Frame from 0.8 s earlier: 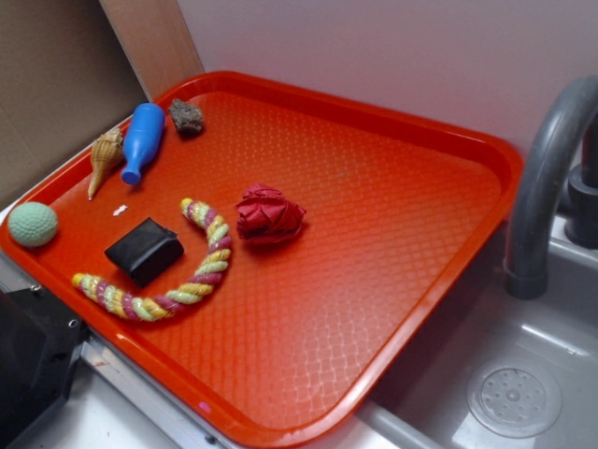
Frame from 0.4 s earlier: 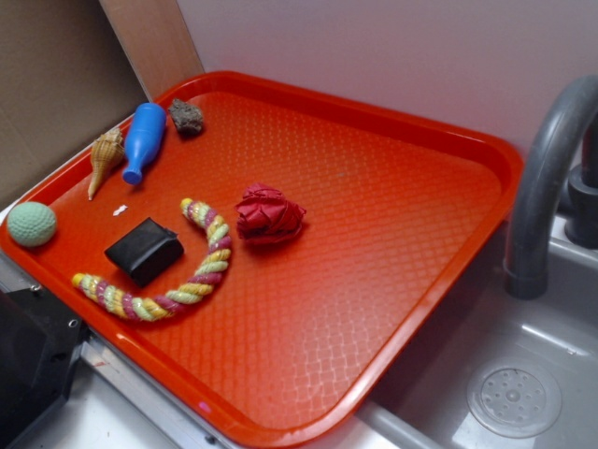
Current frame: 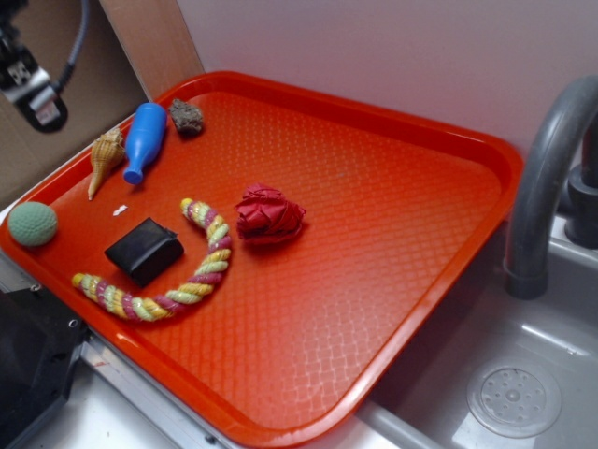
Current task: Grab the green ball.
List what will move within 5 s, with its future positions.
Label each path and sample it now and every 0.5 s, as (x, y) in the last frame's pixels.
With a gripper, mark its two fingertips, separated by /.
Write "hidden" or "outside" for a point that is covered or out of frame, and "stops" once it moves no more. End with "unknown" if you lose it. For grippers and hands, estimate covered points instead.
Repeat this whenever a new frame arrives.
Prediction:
green ball: (33, 224) (34, 224) (34, 225) (34, 229) (79, 229) (65, 225) (39, 216) (36, 203) (32, 207) (25, 213) (25, 219)
black robot gripper: (56, 127)/(0, 126) (58, 199)/(1, 187) (59, 233)/(6, 211) (55, 243)/(17, 226) (88, 127)/(47, 123) outside (55, 138)/(21, 131) (56, 192)/(11, 175) (70, 214)/(7, 196) (67, 230)/(1, 209) (57, 236)/(4, 216)

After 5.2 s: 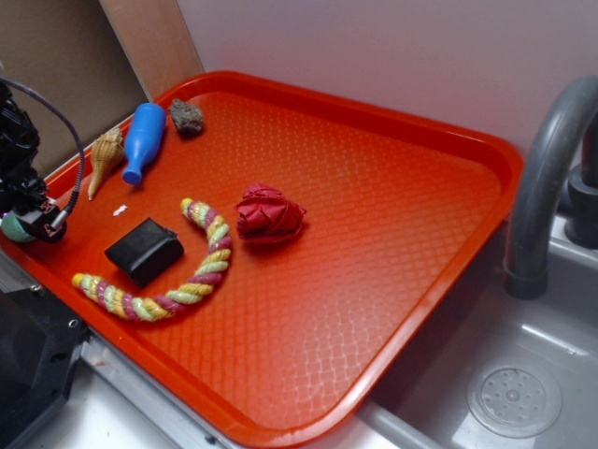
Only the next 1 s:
green ball: (25, 221) (44, 160) (63, 99)
black robot gripper: (53, 238)/(6, 219) (71, 170)/(20, 158) (88, 103)/(34, 96)

